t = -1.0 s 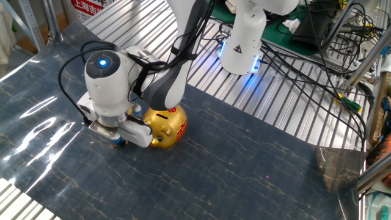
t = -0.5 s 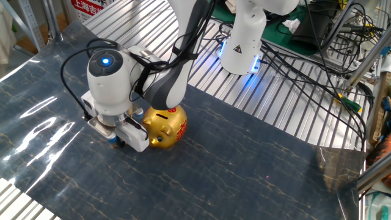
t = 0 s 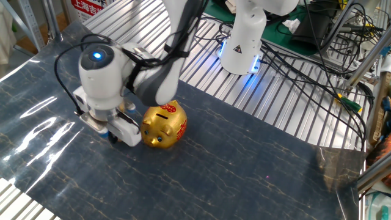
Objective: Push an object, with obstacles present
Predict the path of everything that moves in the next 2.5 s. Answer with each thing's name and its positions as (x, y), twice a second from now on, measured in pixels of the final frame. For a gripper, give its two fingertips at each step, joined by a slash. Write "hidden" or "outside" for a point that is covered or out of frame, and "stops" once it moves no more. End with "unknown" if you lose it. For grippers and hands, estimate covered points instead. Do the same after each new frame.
gripper: (114, 141)/(114, 141) (114, 133)/(114, 133) (121, 126)/(121, 126) (122, 121)/(122, 121) (121, 116)/(121, 116) (121, 111)/(121, 111)

